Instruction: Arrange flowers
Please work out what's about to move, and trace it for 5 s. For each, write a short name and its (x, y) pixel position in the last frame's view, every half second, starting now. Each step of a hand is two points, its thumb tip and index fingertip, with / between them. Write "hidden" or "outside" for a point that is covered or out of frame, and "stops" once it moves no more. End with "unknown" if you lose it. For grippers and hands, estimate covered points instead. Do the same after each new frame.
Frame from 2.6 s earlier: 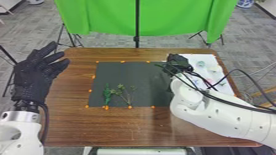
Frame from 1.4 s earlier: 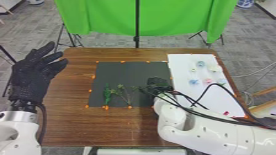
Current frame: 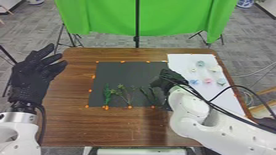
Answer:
small blue flower: (194, 82) (194, 82) (194, 82) (194, 82) hidden hidden hidden (192, 83) (191, 83) hidden (183, 77)
left hand: (53, 76)/(67, 63) (53, 77)/(67, 63) (53, 77)/(67, 63) (53, 77)/(67, 63) (58, 75)/(72, 61) (62, 74)/(76, 59) stops
right hand: (151, 85)/(161, 82) (156, 94)/(163, 91) (150, 98)/(157, 95) (148, 96)/(154, 93) (166, 86)/(173, 84) (184, 81)/(190, 78) (192, 84)/(196, 81) (192, 85)/(194, 81) (190, 86)/(192, 82) (187, 86)/(189, 82) (182, 81)/(184, 77)

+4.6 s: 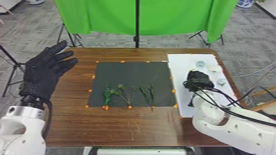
small blue flower: hidden (173, 75) (130, 67) (101, 83) hidden hidden hidden hidden (99, 95) stops
left hand: (62, 74)/(77, 60) (60, 73)/(74, 58) (55, 66)/(71, 50) (58, 51)/(75, 34) (52, 39)/(70, 20) (52, 41)/(69, 22) (54, 43)/(71, 25) (53, 43)/(71, 25) (42, 55)/(59, 38) (36, 67)/(51, 50) (37, 74)/(52, 57)
right hand: (186, 86)/(188, 82) (173, 78)/(175, 74) (131, 71)/(132, 66) (102, 85)/(100, 80) (92, 91)/(89, 86) (92, 92)/(89, 87) (92, 92)/(89, 87) (94, 93)/(90, 86) (96, 84)/(93, 77) (121, 76)/(123, 70) (162, 71)/(168, 68)

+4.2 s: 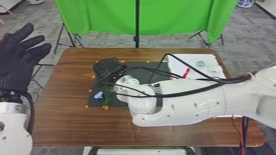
left hand: (34, 64)/(51, 46) (36, 70)/(52, 53) (38, 76)/(53, 59) (40, 80)/(54, 64) (42, 81)/(56, 65) (44, 82)/(58, 66) (43, 80)/(57, 64) (43, 72)/(58, 55) (45, 60)/(62, 42) (48, 54)/(64, 36) (50, 48)/(67, 30)
right hand: (97, 78)/(96, 71) (137, 74)/(141, 69) (178, 70)/(186, 67) (203, 72)/(212, 70) (203, 85)/(210, 81) (206, 85)/(207, 81) (193, 75)/(195, 71) (154, 66)/(156, 62) (115, 71)/(115, 66) (110, 76)/(109, 71) (105, 81)/(104, 76)

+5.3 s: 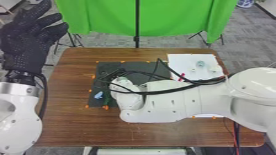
pale blue rose: hidden hidden hidden hidden hidden hidden hidden hidden hidden (179, 69) (141, 60)
left hand: (51, 44)/(68, 26) (46, 51)/(63, 33) (41, 57)/(57, 39) (36, 69)/(52, 52) (38, 81)/(52, 65) (43, 82)/(56, 67) (45, 82)/(59, 66) (46, 83)/(60, 67) (47, 84)/(60, 69) (43, 85)/(57, 70) (40, 83)/(53, 68)
right hand: (102, 84)/(100, 79) (99, 82)/(100, 75) (96, 79)/(99, 71) (108, 71)/(114, 64) (158, 63)/(167, 59) (198, 71)/(207, 68) (214, 82)/(221, 78) (215, 85)/(218, 81) (212, 83)/(215, 79) (185, 72)/(187, 67) (141, 61)/(142, 56)

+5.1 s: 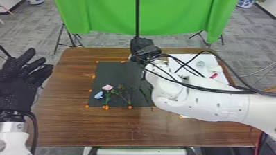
pale blue rose: (132, 58) hidden hidden hidden hidden hidden hidden (121, 89) stops
left hand: (39, 83)/(53, 67) (41, 71)/(56, 55) (43, 70)/(59, 54) (46, 69)/(62, 52) (48, 69)/(64, 52) (49, 68)/(64, 52) (47, 71)/(63, 55) (45, 74)/(60, 58) (46, 76)/(61, 61) stops
right hand: (131, 59)/(132, 54) (116, 75)/(116, 70) (116, 79)/(114, 74) (115, 82)/(113, 77) (113, 84)/(111, 79) (113, 85)/(110, 79) (113, 81)/(111, 73) (129, 66)/(133, 59) (162, 55)/(168, 51) (175, 64)/(179, 59) (187, 72)/(189, 67)

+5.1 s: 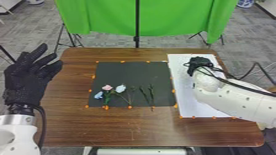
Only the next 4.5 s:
small white flower: hidden hidden (140, 70) (128, 82) (127, 84) (127, 86) (128, 88) stops
left hand: (48, 78)/(62, 63) (44, 81)/(58, 66) (41, 82)/(55, 66) (42, 80)/(56, 64) (43, 80)/(57, 64) (43, 80)/(58, 64) (44, 81)/(58, 65) (44, 81)/(59, 65) (44, 82)/(58, 67) (44, 84)/(57, 69)
right hand: (190, 74)/(191, 69) (163, 69)/(164, 64) (140, 72)/(141, 67) (129, 84)/(128, 79) (127, 86)/(126, 81) (127, 87)/(125, 81) (127, 87)/(125, 81) (127, 87)/(125, 80) (124, 81)/(126, 73) (151, 63)/(158, 58)

